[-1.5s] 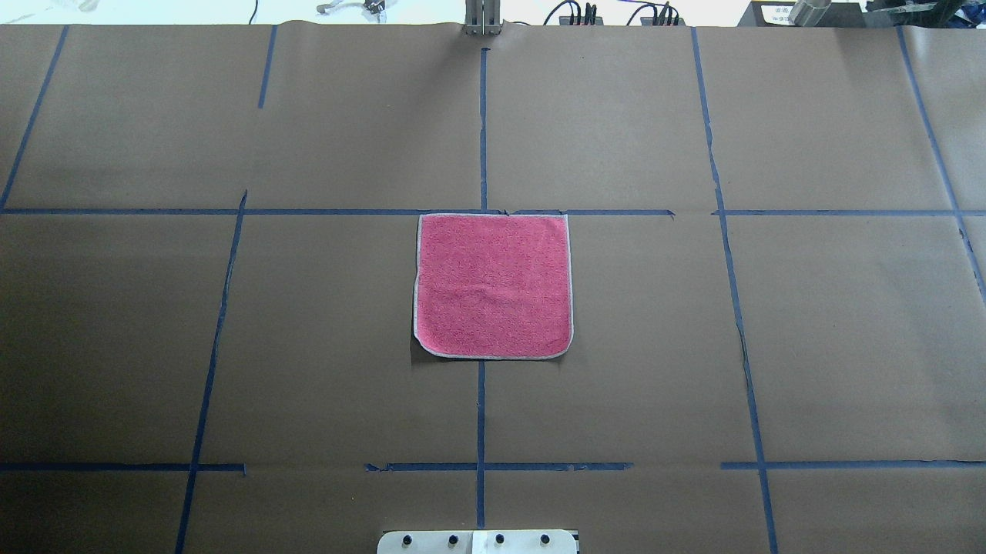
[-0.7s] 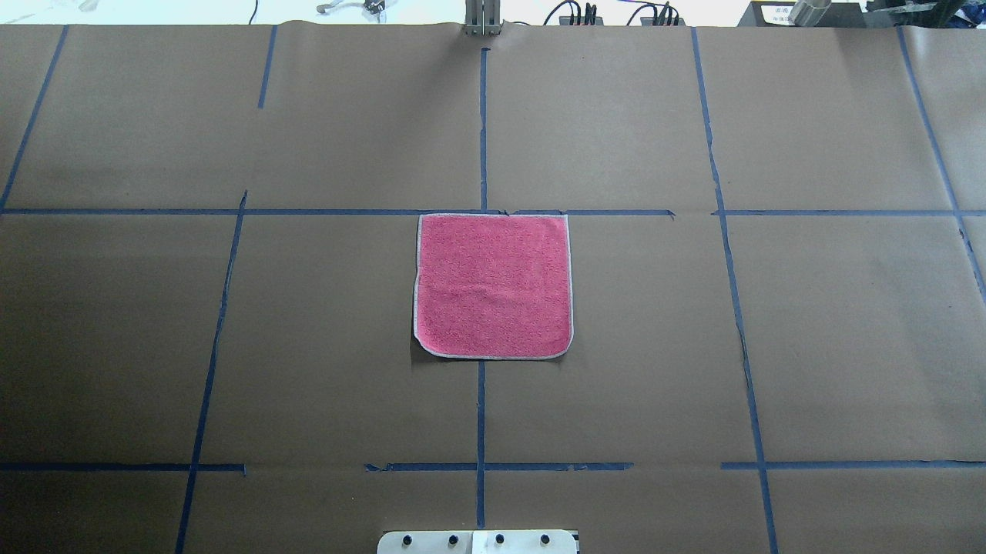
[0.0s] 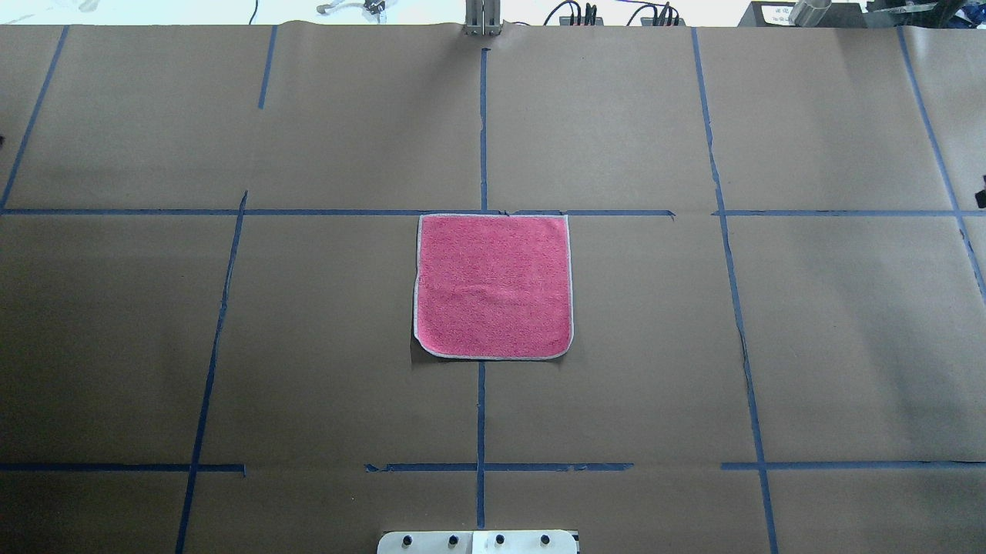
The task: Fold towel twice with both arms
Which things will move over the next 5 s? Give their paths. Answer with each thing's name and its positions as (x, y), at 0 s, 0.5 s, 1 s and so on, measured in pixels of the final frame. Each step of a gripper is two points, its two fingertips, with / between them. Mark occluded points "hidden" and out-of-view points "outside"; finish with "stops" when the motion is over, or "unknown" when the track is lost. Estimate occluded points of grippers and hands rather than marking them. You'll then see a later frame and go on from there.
robot's left gripper: outside (133, 161)/(197, 156) (283, 218)/(345, 200) (357, 281)/(414, 248) (392, 328)/(443, 288) (389, 357)/(439, 318) (381, 357)/(431, 320) (380, 357)/(429, 320) (382, 361)/(430, 326) stops
robot's right gripper: (981, 202)/outside (839, 199)/(902, 201) (694, 230)/(756, 245) (597, 282)/(657, 306) (564, 325)/(624, 353) (559, 338)/(618, 364) (558, 315)/(616, 340) (549, 308)/(602, 333) (544, 315)/(596, 340) stops

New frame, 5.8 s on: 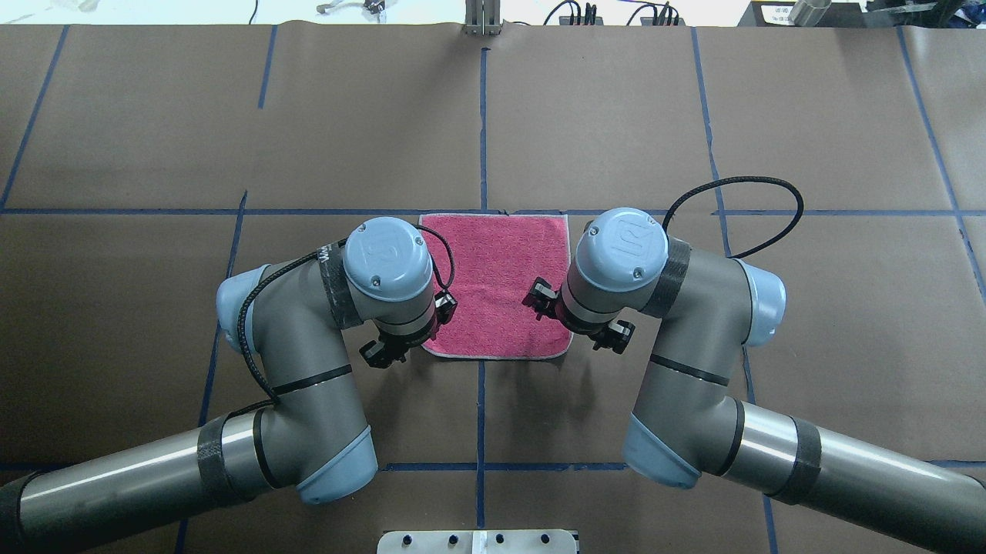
robot's left gripper: (400, 357)/(429, 335) (406, 354)/(429, 337) (408, 352)/(427, 338) (415, 349)/(425, 341) (421, 345)/(422, 344) stops
robot's right gripper: (543, 316)/(595, 343) (542, 316)/(594, 343) (543, 316)/(594, 343) (543, 316)/(595, 343) (544, 316)/(596, 344) (549, 321)/(600, 348) (542, 328)/(591, 357) (545, 332)/(589, 358) (550, 337)/(584, 357) (559, 345)/(572, 353) (565, 352)/(566, 352)

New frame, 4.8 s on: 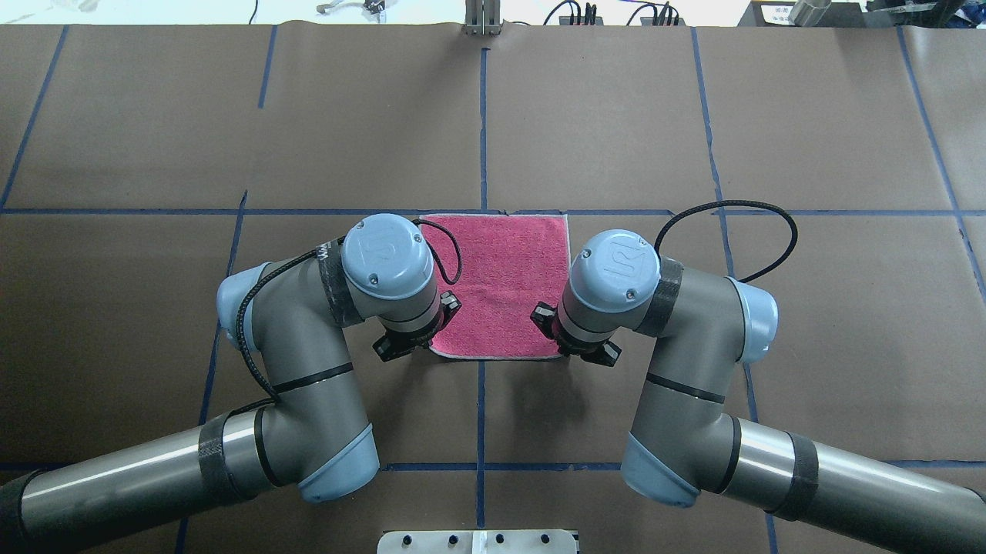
robot's left gripper: (424, 342)/(424, 342) (424, 340)/(425, 340) (426, 333)/(427, 332) (425, 315)/(425, 315) (424, 304)/(425, 303) (422, 309)/(423, 308) (419, 311)/(420, 310) (421, 302)/(421, 301) (424, 297)/(424, 296) stops
robot's right gripper: (562, 348)/(569, 352) (564, 353)/(564, 353) (565, 342)/(565, 342) (568, 329)/(568, 329) (568, 321)/(568, 321) (569, 327)/(570, 327) (572, 323)/(573, 323) (580, 302)/(580, 303) (578, 298)/(578, 298) stops

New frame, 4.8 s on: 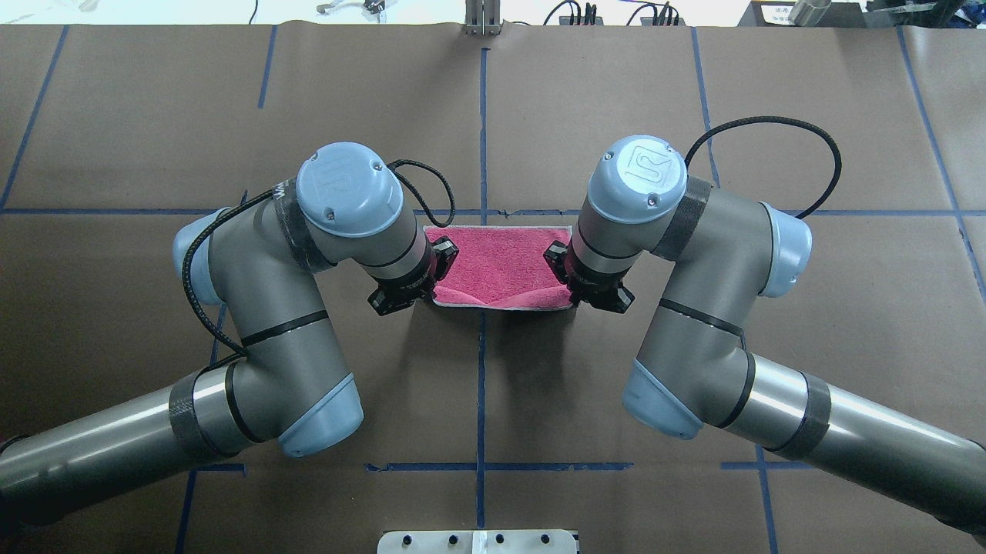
robot's left gripper: (428, 295)/(428, 295) (428, 290)/(429, 290) (425, 279)/(426, 278) (422, 270)/(422, 270) (425, 258)/(425, 258) (427, 251)/(427, 251) (425, 248)/(425, 247) (426, 244)/(427, 244) (411, 237)/(431, 215) (382, 211)/(423, 170) (343, 213)/(396, 183)
robot's right gripper: (576, 299)/(577, 299) (573, 293)/(573, 293) (575, 284)/(576, 284) (569, 273)/(569, 273) (568, 265)/(568, 265) (569, 258)/(570, 259) (567, 253)/(567, 253) (562, 246)/(574, 255) (559, 213)/(604, 240) (568, 179)/(618, 210) (603, 153)/(660, 182)

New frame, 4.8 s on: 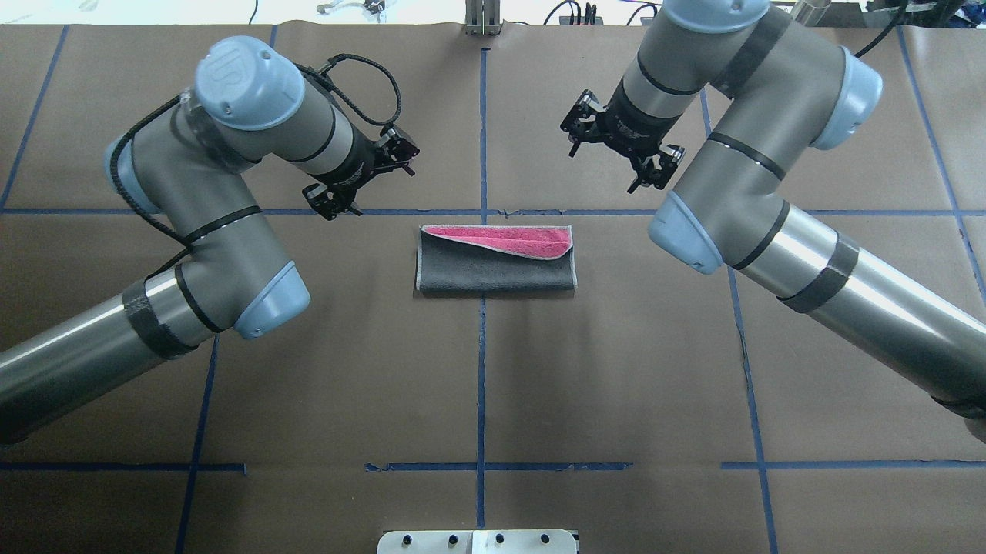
robot's left gripper: (361, 209)/(408, 173) (344, 224)/(399, 203) (368, 253)/(420, 238) (386, 274)/(432, 263) (397, 280)/(427, 274) (398, 283)/(427, 278) (401, 287)/(430, 282) (407, 292)/(430, 288) stops
robot's right gripper: (577, 158)/(630, 190) (646, 163)/(706, 183) (698, 174)/(760, 182) (703, 178)/(764, 185) (710, 181)/(771, 189) (745, 179)/(806, 183) (772, 174)/(833, 176) (772, 173)/(833, 176) (772, 171)/(833, 175) (779, 174)/(839, 178) (780, 175)/(841, 179)

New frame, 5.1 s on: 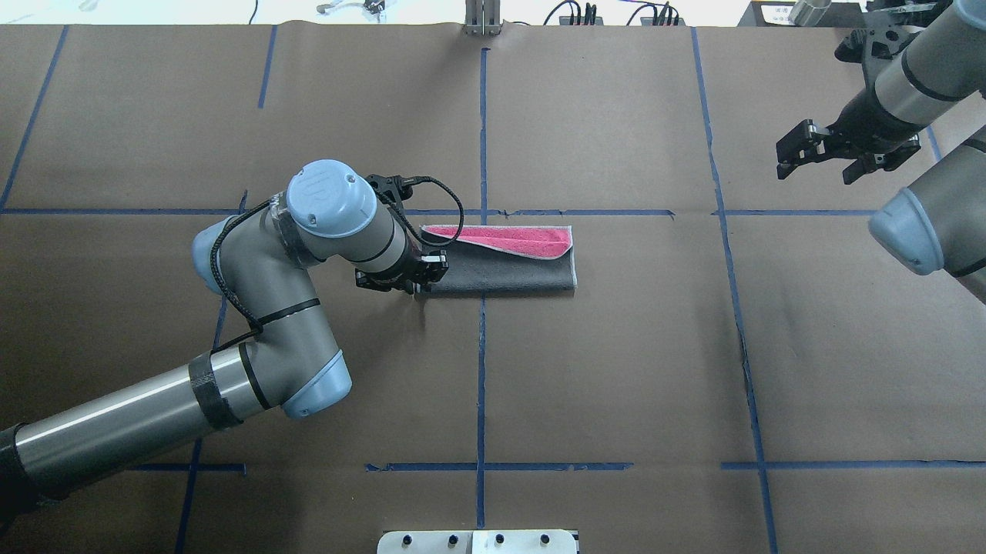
pink and grey towel: (496, 260) (497, 260) (498, 260) (499, 258) (504, 257) (514, 257) (531, 257) hidden hidden hidden (534, 255)
robot's left gripper: (411, 289)/(427, 286) (416, 287)/(432, 284) (418, 286)/(427, 285) (425, 281)/(426, 281) (441, 264)/(441, 264) (472, 246)/(472, 246) (514, 234)/(515, 234) (557, 255)/(557, 255) (565, 262)/(565, 262) (557, 261)/(580, 267) (542, 224)/(601, 242)
robot's right gripper: (781, 174)/(842, 178) (782, 172)/(845, 177) (783, 172)/(846, 177) (783, 173)/(846, 177) (783, 172)/(846, 177) (788, 169)/(851, 175) (797, 163)/(860, 170) (806, 161)/(869, 167) stops

